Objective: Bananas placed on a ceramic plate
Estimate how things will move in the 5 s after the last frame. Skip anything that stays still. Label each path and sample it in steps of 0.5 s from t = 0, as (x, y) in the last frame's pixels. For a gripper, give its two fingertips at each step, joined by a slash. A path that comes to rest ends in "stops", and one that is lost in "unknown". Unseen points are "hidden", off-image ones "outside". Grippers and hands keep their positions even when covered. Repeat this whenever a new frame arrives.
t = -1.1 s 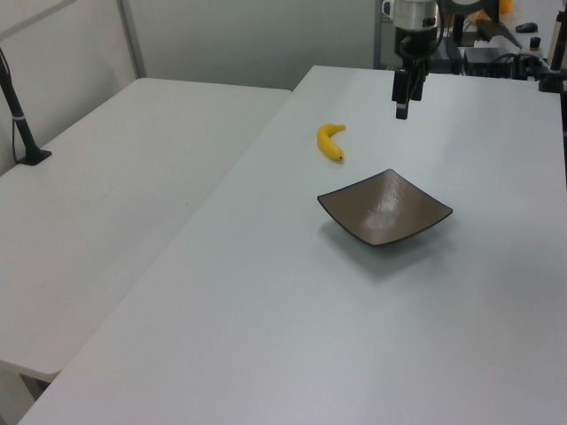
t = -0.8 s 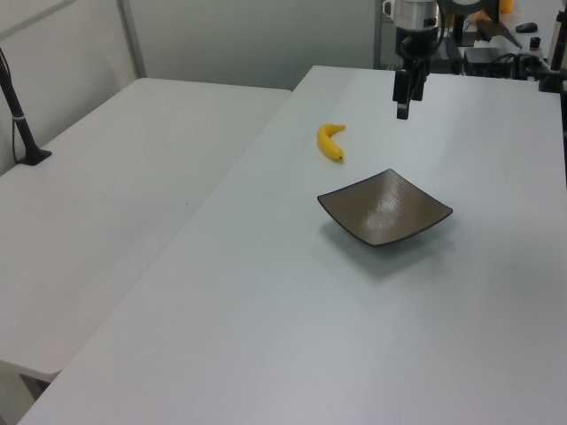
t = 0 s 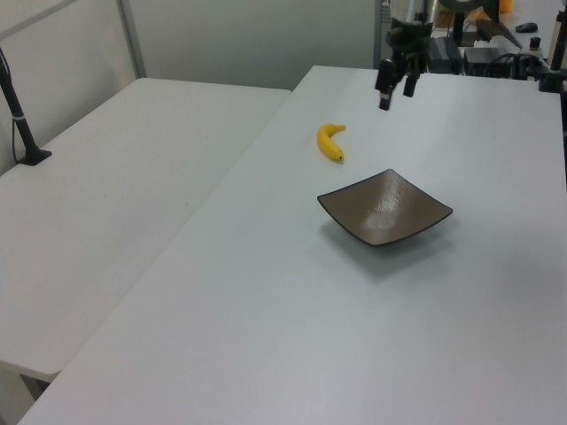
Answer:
yellow banana: (329, 143) (329, 143) (329, 143) (329, 143) (330, 143) (332, 143) (331, 132) (339, 115) (351, 118) (375, 139) (378, 180)
gripper: (406, 97)/(384, 109) (384, 107)/(354, 110) (366, 119)/(334, 115) (350, 121)/(320, 114) (339, 135)/(312, 130) (332, 140)/(319, 138) (328, 134)/(320, 132) (337, 113)/(328, 112) (345, 117)/(336, 118) (367, 137)/(358, 140) (380, 164)/(365, 172)

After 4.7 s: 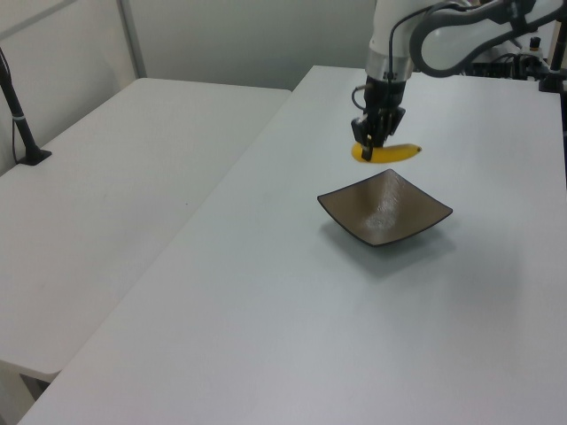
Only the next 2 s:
yellow banana: (384, 151) (372, 209) (373, 211) (377, 208) (380, 205)
gripper: (376, 157)/(367, 161) (387, 157)/(360, 170) (394, 150)/(370, 166) (420, 101)/(408, 118) (431, 90)/(420, 107)

